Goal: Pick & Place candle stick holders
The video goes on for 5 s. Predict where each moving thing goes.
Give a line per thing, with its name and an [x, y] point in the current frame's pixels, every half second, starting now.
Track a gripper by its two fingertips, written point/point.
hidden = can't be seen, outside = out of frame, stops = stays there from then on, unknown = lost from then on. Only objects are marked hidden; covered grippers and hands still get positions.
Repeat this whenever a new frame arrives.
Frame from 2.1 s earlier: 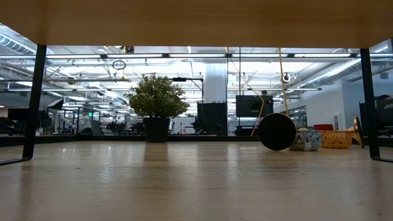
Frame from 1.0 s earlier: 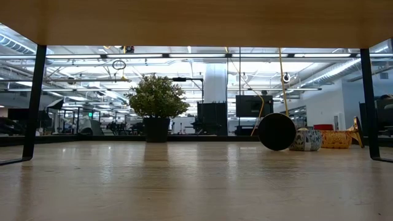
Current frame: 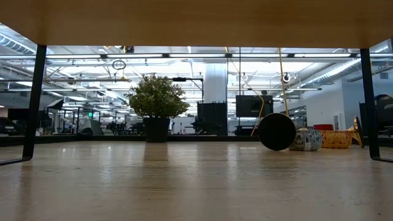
gold candlestick holder with black base: [276, 131] [276, 131] [276, 131] [276, 131] [276, 131] [276, 131] [276, 131] [276, 131] [275, 131] [268, 132] [292, 131]
blue and white patterned bowl: [303, 140] [303, 140] [303, 140] [303, 140] [303, 140] [303, 140] [303, 140] [303, 140] [303, 140] [303, 140] [317, 141]
black robot gripper: outside [268, 72]/[270, 72] [259, 80]/[262, 80] [272, 90]/[275, 90] [298, 98]/[301, 99] [297, 105]/[302, 107] [297, 115]/[314, 120] [288, 121]/[310, 127] [282, 130]/[303, 135] [282, 133]/[297, 135] [284, 134]/[290, 135]

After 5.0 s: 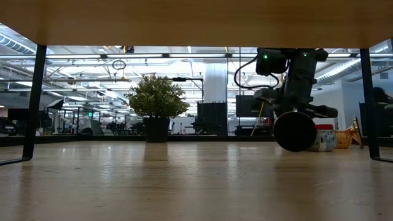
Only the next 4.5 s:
gold candlestick holder with black base: [292, 131] [286, 128] [249, 101] hidden hidden hidden hidden hidden hidden hidden
blue and white patterned bowl: [317, 141] [340, 140] stops
black robot gripper: [284, 134]/[290, 135] [262, 132]/[268, 135] [231, 96]/[233, 97] outside outside outside outside outside outside outside

